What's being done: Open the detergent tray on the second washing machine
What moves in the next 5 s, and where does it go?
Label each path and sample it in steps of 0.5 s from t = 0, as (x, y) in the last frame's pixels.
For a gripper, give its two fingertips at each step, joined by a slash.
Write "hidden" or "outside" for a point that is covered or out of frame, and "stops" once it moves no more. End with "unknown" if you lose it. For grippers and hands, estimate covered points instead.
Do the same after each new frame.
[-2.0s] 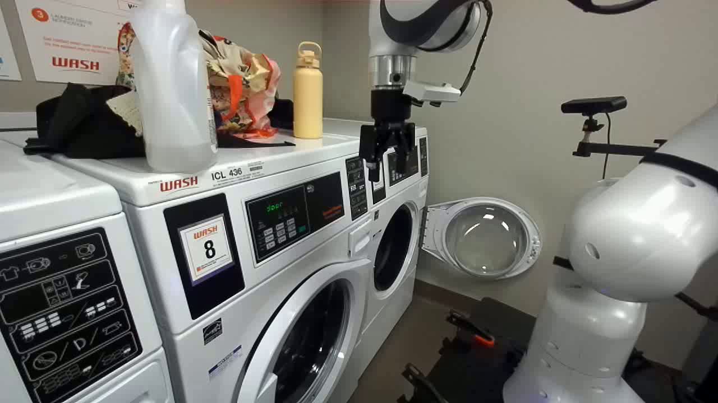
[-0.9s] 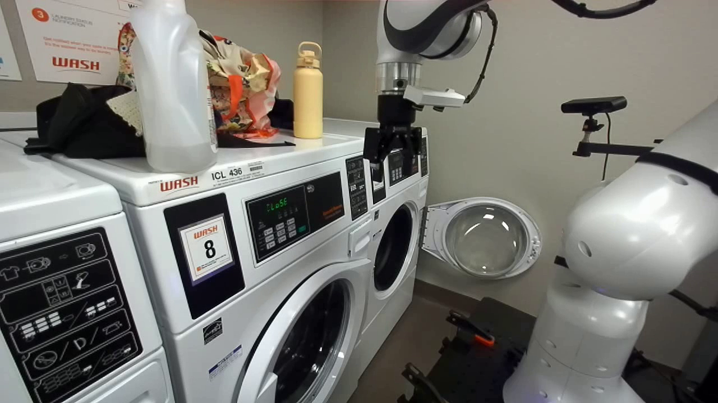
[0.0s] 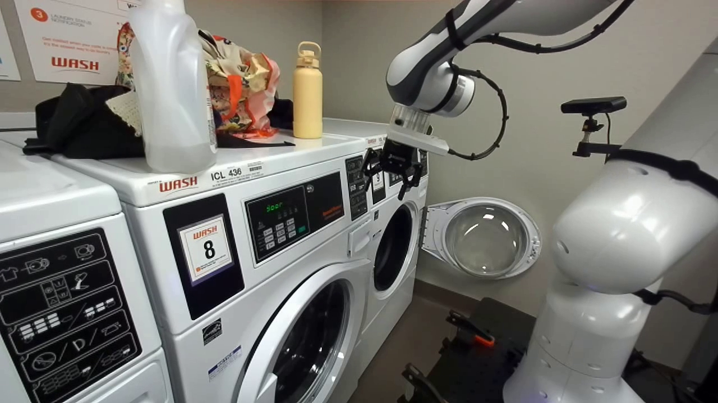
gripper: (398, 199)/(367, 191) (393, 213)/(364, 203) (394, 224)/(368, 211) (391, 231)/(367, 214) (391, 239)/(370, 221) (388, 240)/(368, 222) (385, 243)/(365, 226) (382, 242)/(362, 225) (380, 244)/(360, 226) stops

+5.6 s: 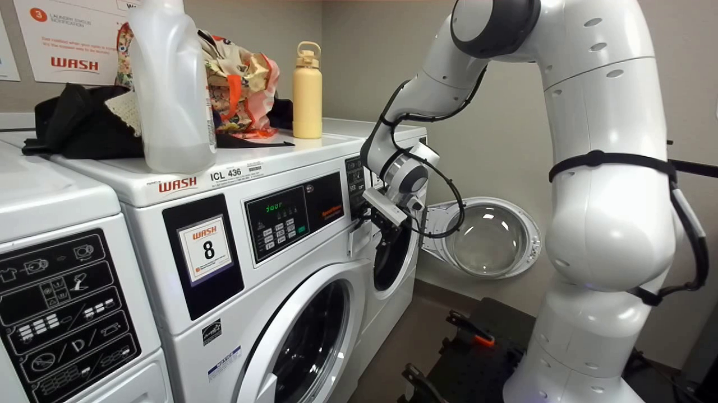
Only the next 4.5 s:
white detergent tray: (360, 241) (361, 241) (361, 241) (363, 241) (369, 242) (372, 243) (376, 243) stops
gripper: (378, 248)/(359, 231) (379, 248)/(359, 231) (380, 250)/(360, 233) (381, 250)/(361, 234) (396, 259)/(374, 244) (405, 261)/(382, 246) (407, 260)/(384, 245) (420, 266)/(395, 252) (422, 262)/(397, 248) (427, 255)/(403, 239)

